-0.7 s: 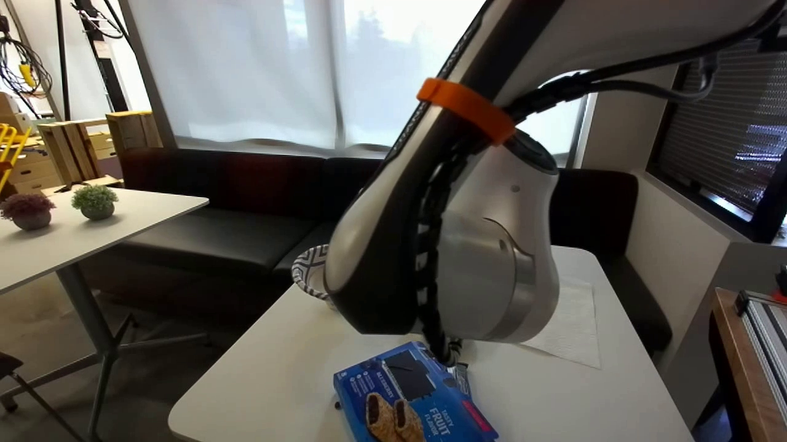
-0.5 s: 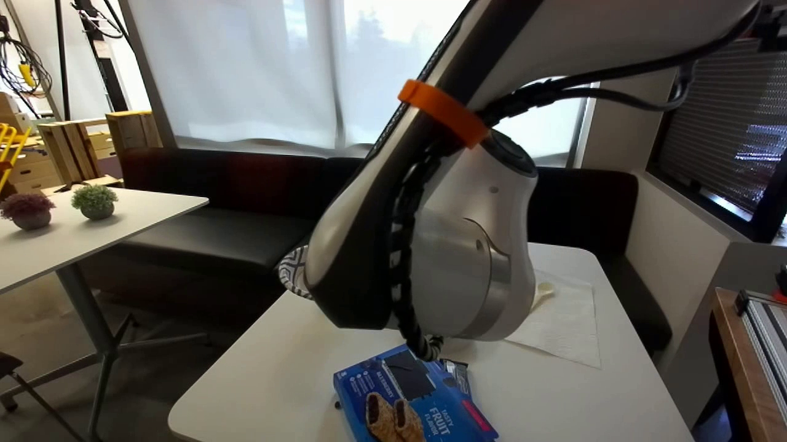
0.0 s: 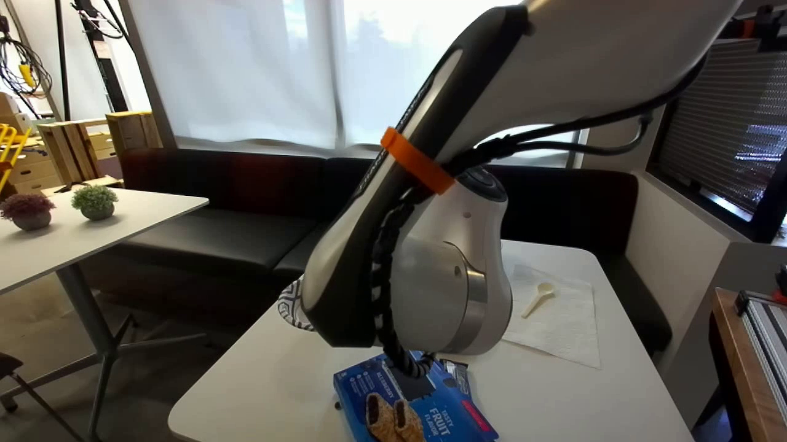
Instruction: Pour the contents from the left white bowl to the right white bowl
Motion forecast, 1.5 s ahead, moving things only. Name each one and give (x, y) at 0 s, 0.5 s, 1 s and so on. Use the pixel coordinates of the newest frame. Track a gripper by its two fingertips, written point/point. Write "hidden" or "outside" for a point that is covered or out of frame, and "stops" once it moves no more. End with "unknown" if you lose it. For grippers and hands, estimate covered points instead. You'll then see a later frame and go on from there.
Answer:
white patterned paper bowl: (318, 304) (336, 330) (337, 335) (338, 338)
gripper: (342, 322)/(343, 323) (357, 339)/(358, 340) (355, 343)/(368, 360) (368, 295)/(387, 341)

